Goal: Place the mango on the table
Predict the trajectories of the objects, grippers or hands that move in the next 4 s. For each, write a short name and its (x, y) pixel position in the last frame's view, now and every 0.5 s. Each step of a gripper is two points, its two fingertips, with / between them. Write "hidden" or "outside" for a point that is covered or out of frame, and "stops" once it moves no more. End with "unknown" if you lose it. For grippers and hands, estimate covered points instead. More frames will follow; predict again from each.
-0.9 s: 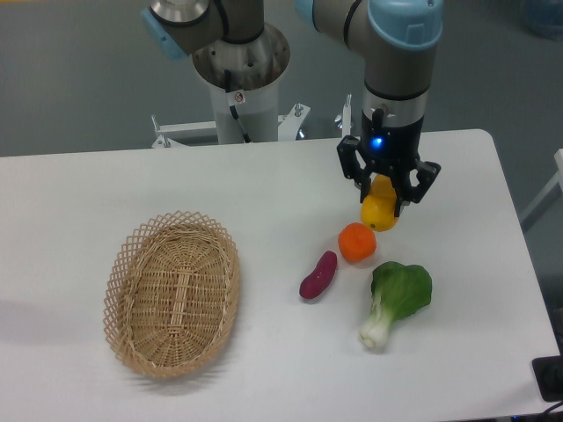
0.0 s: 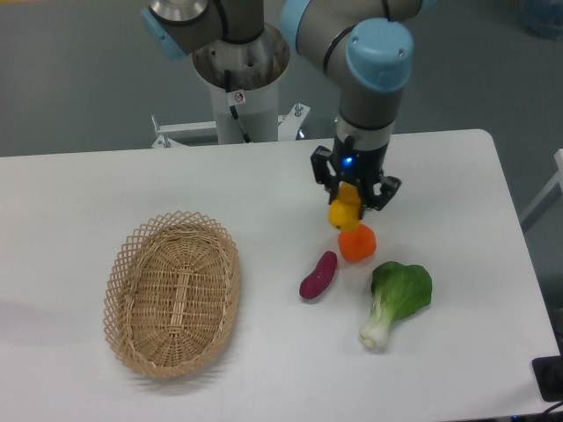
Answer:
yellow mango: (346, 207) (304, 222) (285, 234) (277, 243) (279, 248) (281, 249) (281, 244) stops
gripper: (360, 213)/(335, 201) (315, 224)/(292, 214) (292, 241)/(270, 231) (290, 246)/(267, 236) (292, 248)/(269, 238) (305, 258)/(267, 241) (322, 266)/(277, 249) (367, 267)/(315, 252) (392, 225)/(341, 203)

